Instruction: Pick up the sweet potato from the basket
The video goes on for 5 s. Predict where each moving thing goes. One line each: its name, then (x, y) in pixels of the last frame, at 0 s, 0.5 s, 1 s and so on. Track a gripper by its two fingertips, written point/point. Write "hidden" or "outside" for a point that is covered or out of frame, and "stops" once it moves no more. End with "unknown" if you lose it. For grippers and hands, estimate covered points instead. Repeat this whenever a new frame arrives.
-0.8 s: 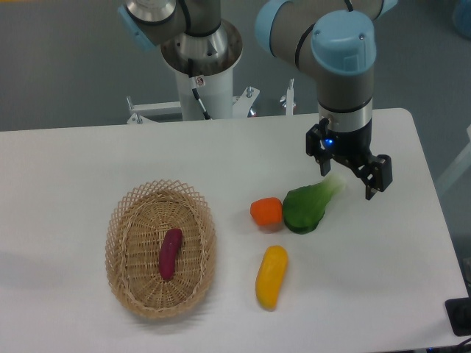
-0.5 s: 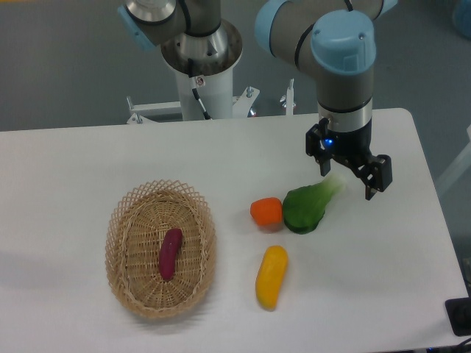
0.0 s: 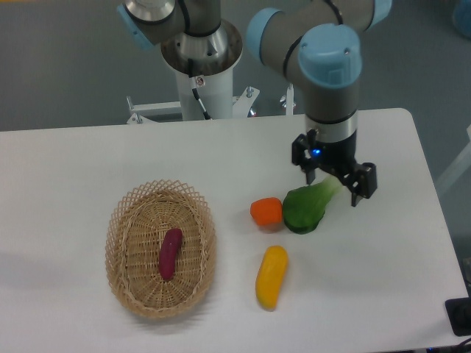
purple sweet potato: (170, 254) (170, 254) (170, 254) (170, 254) (170, 254) (170, 254) (170, 254) (193, 251) (245, 244) (305, 233) (340, 219)
gripper: (357, 202)/(317, 180) (284, 220)/(239, 209) (208, 233)/(166, 222) (184, 248)/(145, 237) (186, 251)/(149, 240) (187, 254)/(151, 243) (185, 252)/(159, 244) (180, 252)/(164, 247) (210, 243)/(193, 238) (320, 227)/(302, 223) (354, 212)/(336, 207)

